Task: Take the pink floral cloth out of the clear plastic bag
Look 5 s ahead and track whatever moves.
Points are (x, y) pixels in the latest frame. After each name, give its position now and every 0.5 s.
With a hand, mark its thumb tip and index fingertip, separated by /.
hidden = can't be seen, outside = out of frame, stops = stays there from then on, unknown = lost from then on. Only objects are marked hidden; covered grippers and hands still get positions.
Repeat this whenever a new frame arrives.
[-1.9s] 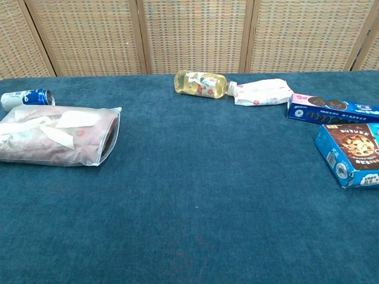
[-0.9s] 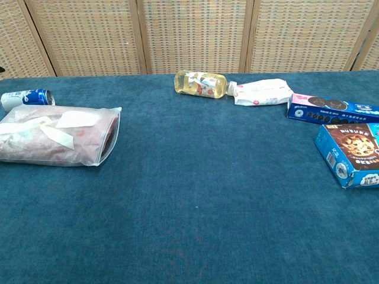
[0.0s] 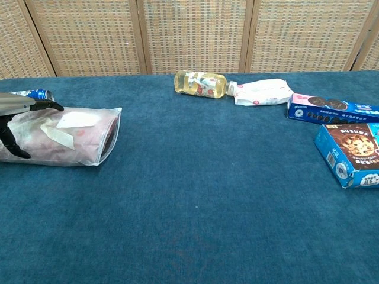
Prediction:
clear plastic bag: (54, 135) (53, 135) (54, 120) (89, 69) (156, 59) (198, 52) (213, 46) (219, 35) (230, 34) (235, 32) (240, 29)
pink floral cloth: (56, 137) (54, 136) (55, 121) (91, 69) (158, 59) (200, 52) (214, 46) (221, 35) (232, 34) (237, 32) (243, 28)
left robot hand: (30, 157)/(63, 109) (47, 154)/(76, 107) (55, 134)/(75, 95) (86, 83)/(94, 40) (149, 75)/(158, 29) (189, 70)/(198, 21) (202, 63)/(210, 14) (207, 53)/(214, 3) (217, 53)/(224, 2) (222, 51)/(228, 0) (232, 49)/(236, 0)

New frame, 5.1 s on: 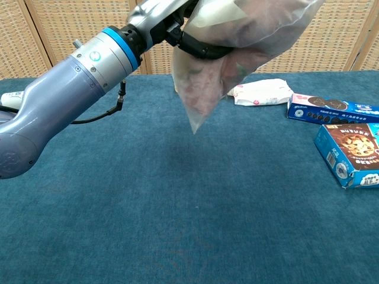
clear plastic bag: (242, 28) (245, 25) (248, 22) (248, 16) (245, 15) (244, 14) (244, 13) (269, 47) (278, 46) (271, 38) (263, 40)
pink floral cloth: (244, 27) (248, 24) (250, 21) (250, 15) (248, 13) (247, 12) (248, 10) (273, 39) (284, 37) (277, 29) (269, 31)
left robot hand: (234, 48)/(238, 0) (241, 44)/(244, 0) (245, 39)/(248, 0) (248, 33)/(250, 0) (245, 31)/(247, 0) (236, 33)/(241, 0) (213, 38)/(218, 0) (167, 50)/(175, 0) (130, 71)/(146, 18) (117, 90)/(136, 54) (112, 102)/(128, 78)

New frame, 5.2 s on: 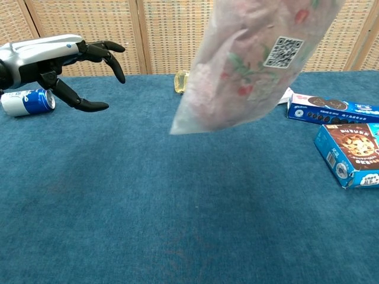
clear plastic bag: (259, 39) (252, 34) (246, 31) stops
pink floral cloth: (265, 30) (258, 25) (253, 22) stops
left robot hand: (109, 106)/(124, 83) (125, 129)/(139, 104) (150, 131)/(160, 108) (169, 129)/(174, 106) (175, 127)/(179, 107) (178, 124)/(181, 108) (182, 122)/(184, 108) (182, 125)/(183, 111) stops

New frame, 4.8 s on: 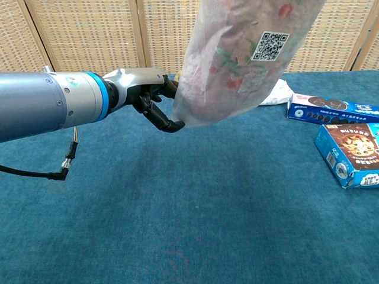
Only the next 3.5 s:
clear plastic bag: (248, 29) (246, 31) (234, 50) (189, 82) (157, 95) (114, 113) (62, 108) (50, 151)
pink floral cloth: (253, 20) (252, 22) (244, 40) (221, 69) (232, 89) (257, 115) (309, 125) (314, 163)
left robot hand: (185, 124)/(184, 113) (181, 120)/(181, 111) (149, 114)/(148, 103) (112, 108)/(110, 97) (78, 97)/(76, 87) (40, 89)/(37, 79) outside outside
right robot hand: outside outside outside (261, 2)/(262, 0) (269, 34)/(272, 22) (298, 67)/(299, 54) (325, 67)/(327, 53) (354, 78)/(343, 11)

